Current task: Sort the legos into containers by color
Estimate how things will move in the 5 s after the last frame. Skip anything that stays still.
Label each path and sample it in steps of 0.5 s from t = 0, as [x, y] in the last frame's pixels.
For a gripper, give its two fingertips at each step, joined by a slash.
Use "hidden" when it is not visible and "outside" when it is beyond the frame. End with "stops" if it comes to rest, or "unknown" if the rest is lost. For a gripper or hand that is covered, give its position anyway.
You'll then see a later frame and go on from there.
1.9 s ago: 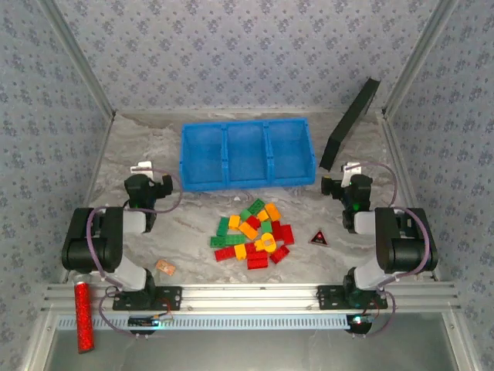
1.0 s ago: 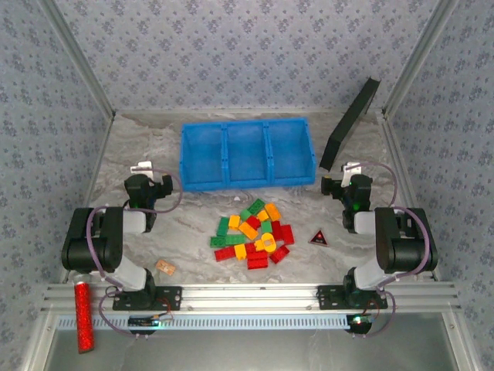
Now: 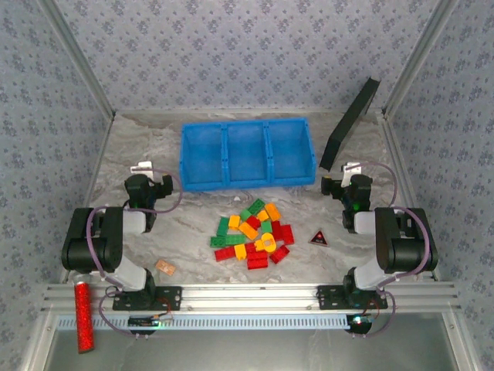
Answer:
red lego brick: [279, 254] [279, 254] [279, 254] [279, 254] [279, 254] [278, 254] [282, 258] [287, 240] [291, 201] [296, 163] [290, 161]
robot's left gripper: [138, 179]/[164, 175] [135, 140]/[165, 138] [148, 161]/[178, 163] [159, 172]/[188, 178] [167, 176]/[195, 186] [169, 177]/[197, 190] [167, 177]/[195, 190] [177, 198]/[203, 209] [188, 223]/[215, 227] [192, 236]/[219, 238] [193, 240]/[219, 240]
robot's right gripper: [328, 177]/[355, 177] [324, 150]/[348, 152] [295, 214]/[313, 220] [283, 246]/[299, 258] [282, 247]/[293, 261] [279, 247]/[288, 260] [283, 253]/[287, 259] [295, 240]/[301, 244] [304, 182]/[311, 182] [294, 153]/[300, 152] [286, 155]/[291, 153]

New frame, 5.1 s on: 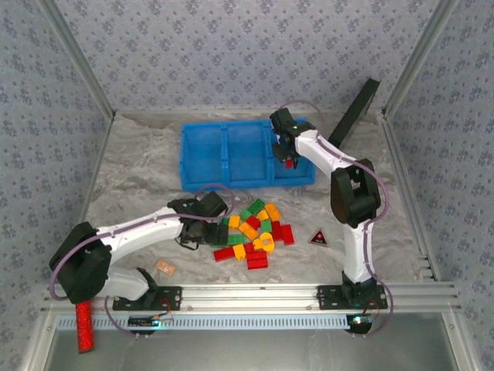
small green lego brick: [218, 242] [218, 242] hidden hidden hidden hidden hidden hidden [211, 166] stops
robot's left gripper: [195, 238]/[221, 239] [197, 239]/[223, 240] [197, 241]/[222, 242] [201, 244]/[223, 244] [206, 243]/[218, 243] [202, 213]/[210, 212] [191, 163]/[198, 163] [201, 154]/[207, 155] [203, 161]/[212, 162] [202, 162]/[214, 163] [199, 150]/[214, 151]
robot's right gripper: [285, 155]/[291, 153] [282, 151]/[295, 147] [283, 149]/[296, 145] [285, 146]/[298, 141] [287, 146]/[301, 141] [291, 148]/[305, 144] [293, 162]/[308, 158] [280, 201]/[295, 198] [274, 221]/[289, 220] [264, 225]/[279, 225] [259, 231]/[273, 229]

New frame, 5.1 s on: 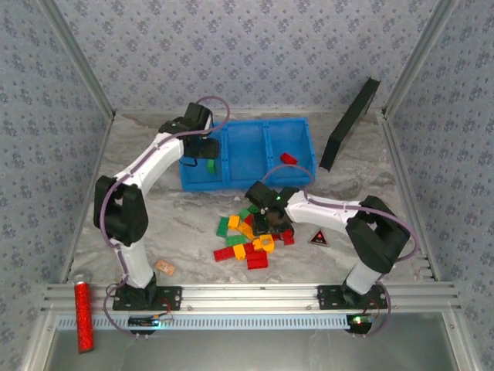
orange lego piece with ring: [267, 243] [267, 243] [267, 243] [267, 244] [268, 245] [268, 245] [271, 248] [277, 252] [281, 256] [290, 253] [281, 192]
robot's left gripper: [198, 152]/[213, 152] [200, 165]/[216, 166] [208, 186]/[225, 189] [207, 185]/[224, 188] [208, 188]/[225, 191] [208, 189]/[226, 192] [210, 190]/[227, 193] [210, 191]/[228, 195] [212, 194]/[230, 198] [203, 225]/[222, 229] [210, 225]/[228, 229]
robot's right gripper: [259, 231]/[271, 229] [255, 232]/[269, 229] [256, 239]/[271, 234] [257, 241]/[270, 236] [261, 243]/[275, 239] [260, 244]/[273, 241] [263, 245]/[277, 242] [266, 248]/[282, 246] [271, 249]/[280, 247] [280, 246]/[289, 244] [272, 180]/[282, 178]

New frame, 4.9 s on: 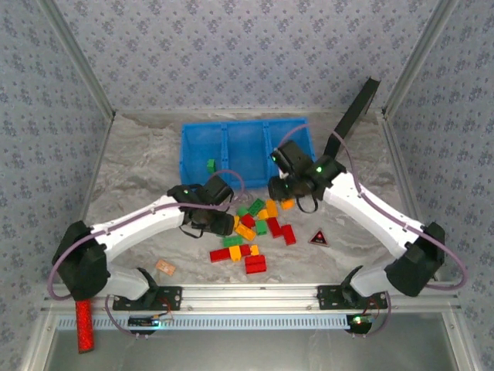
orange lego piece with ring: [286, 201] [262, 158] [245, 157] [245, 159] [245, 160] [242, 166] [253, 171] stops
robot's left gripper: [209, 225]/[227, 228] [210, 228]/[228, 233] [211, 229]/[229, 234] [211, 227]/[227, 232] [213, 229]/[229, 233] [215, 229]/[226, 232] [214, 230]/[222, 232] [207, 195]/[216, 197] [203, 170]/[210, 171] [201, 163]/[209, 163] [200, 164]/[212, 165]
robot's right gripper: [275, 192]/[284, 190] [250, 149]/[258, 145] [233, 151]/[241, 147] [233, 155]/[241, 151] [234, 156]/[242, 151] [234, 155]/[244, 150] [245, 154]/[258, 148] [273, 186]/[290, 182] [263, 244]/[285, 244] [252, 264]/[275, 264] [246, 268]/[269, 267]

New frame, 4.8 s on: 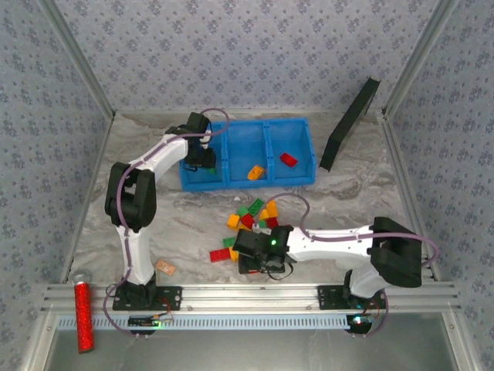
red lego brick: [256, 268] hidden hidden hidden hidden hidden hidden hidden [278, 167] stops
robot's left gripper: [202, 164]/[210, 165] [199, 164]/[213, 164] [196, 157]/[211, 158] [202, 175]/[218, 178] [203, 219]/[219, 223] [200, 236]/[215, 239] [203, 236]/[222, 238] [210, 240]/[230, 241] [215, 238]/[235, 238] [218, 239]/[238, 240] [224, 242]/[244, 243]
robot's right gripper: [246, 267]/[270, 266] [247, 269]/[268, 267] [250, 270]/[268, 267] [276, 242]/[294, 242] [306, 182]/[322, 184] [296, 152]/[311, 153] [283, 156]/[297, 156] [279, 160]/[294, 159] [278, 161]/[297, 159] [278, 160]/[298, 157] [276, 154]/[296, 151]

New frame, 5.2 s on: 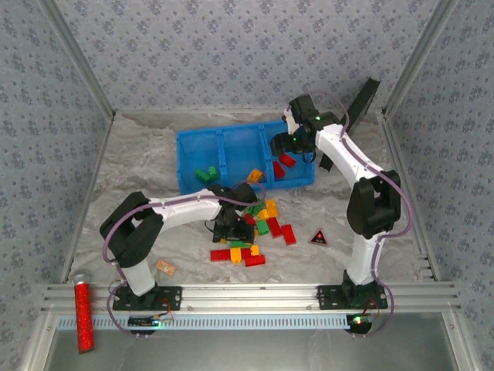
green lego brick: [240, 243] [240, 243] [207, 241] [204, 241] [204, 241] [204, 242] [199, 245] [199, 248] [200, 238] [207, 187] [208, 173]
robot's left gripper: [226, 243]/[247, 244] [226, 243]/[244, 243] [192, 239]/[212, 239] [188, 236]/[210, 236] [195, 239]/[217, 239] [195, 241]/[215, 240] [192, 244]/[213, 243] [196, 244]/[210, 243] [195, 241]/[204, 240] [204, 173]/[212, 173] [205, 163]/[212, 162]
robot's right gripper: [277, 151]/[297, 148] [280, 151]/[300, 149] [280, 152]/[301, 149] [279, 152]/[299, 150] [278, 155]/[299, 151] [275, 173]/[295, 168] [274, 184]/[294, 177] [275, 184]/[295, 177] [275, 189]/[295, 182] [258, 232]/[275, 224] [225, 235]/[243, 234]

